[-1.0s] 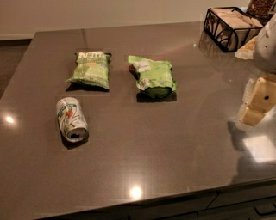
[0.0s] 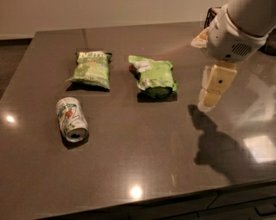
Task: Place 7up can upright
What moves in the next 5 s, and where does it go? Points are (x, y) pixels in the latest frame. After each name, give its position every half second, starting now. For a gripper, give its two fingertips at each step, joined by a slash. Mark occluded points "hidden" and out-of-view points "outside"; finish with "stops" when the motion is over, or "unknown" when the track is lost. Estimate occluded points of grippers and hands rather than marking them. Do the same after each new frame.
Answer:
robot gripper with tan fingers: (192, 44)/(203, 109) (156, 38)/(179, 102) (117, 43)/(158, 104) (79, 55)/(139, 107) (46, 77)/(122, 111) (37, 98)/(117, 117) (34, 112)/(114, 120) (35, 121)/(112, 120) (40, 126)/(110, 120) (54, 128)/(96, 123) (60, 128)/(92, 124)

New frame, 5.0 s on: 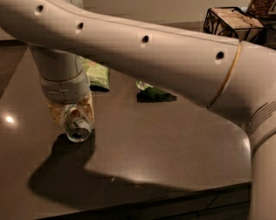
white 7up can: (77, 119) (82, 110) (88, 99) (95, 95) (100, 95) (100, 101) (99, 108) (97, 109) (97, 110) stops
robot gripper with tan fingers: (60, 128)/(92, 124) (64, 109)/(95, 115) (72, 87)/(97, 105) (84, 79)/(99, 100) (94, 77)/(99, 101) (97, 83)/(97, 105) (99, 90)/(95, 111) (100, 92)/(94, 112) (100, 95)/(95, 113) (99, 95)/(94, 114) (100, 96)/(95, 115)

